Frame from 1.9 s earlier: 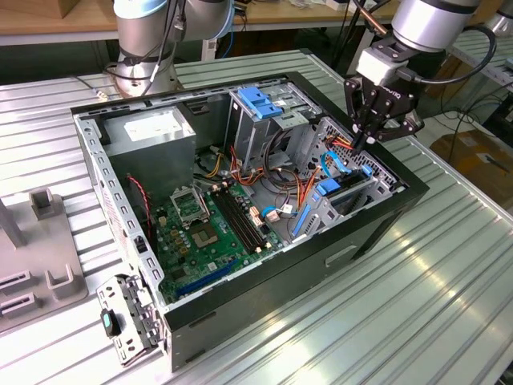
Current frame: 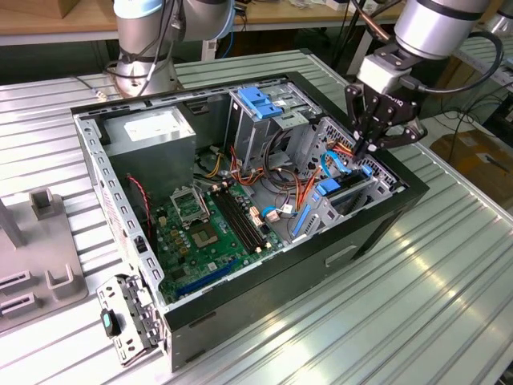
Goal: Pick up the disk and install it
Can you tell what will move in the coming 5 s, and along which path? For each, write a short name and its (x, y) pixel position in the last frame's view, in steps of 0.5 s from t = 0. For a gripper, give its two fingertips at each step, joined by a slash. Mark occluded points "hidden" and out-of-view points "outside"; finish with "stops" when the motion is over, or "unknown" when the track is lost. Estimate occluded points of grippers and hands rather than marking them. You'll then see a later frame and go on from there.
black SATA power connector: (357, 158) (357, 160) (357, 160) (356, 161) (356, 162) (357, 163) (356, 164) (356, 165) stops
gripper: (358, 153)/(361, 155) (359, 155)/(362, 157) (357, 153)/(360, 155) (357, 154)/(360, 156) (358, 155)/(360, 158) (359, 159)/(362, 162) (358, 160)/(361, 163) (358, 160)/(361, 163) (357, 160)/(360, 163) (356, 161)/(359, 164) (355, 164)/(358, 167)

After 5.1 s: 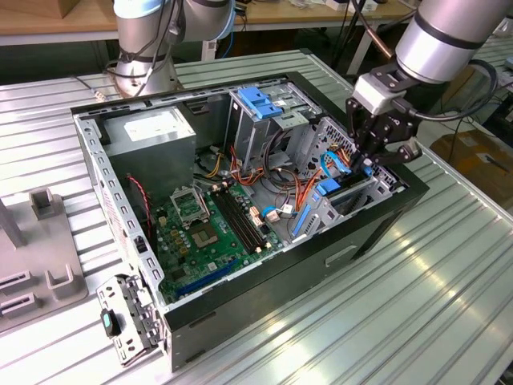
gripper: (355, 164)/(357, 167) (354, 165)/(357, 168) (353, 166)/(356, 169) (353, 167)/(355, 170) (352, 168)/(355, 171) (352, 168)/(355, 171) (352, 168)/(354, 171) (350, 167)/(356, 173) (352, 164)/(358, 170) (357, 154)/(363, 161) (361, 147)/(367, 153)

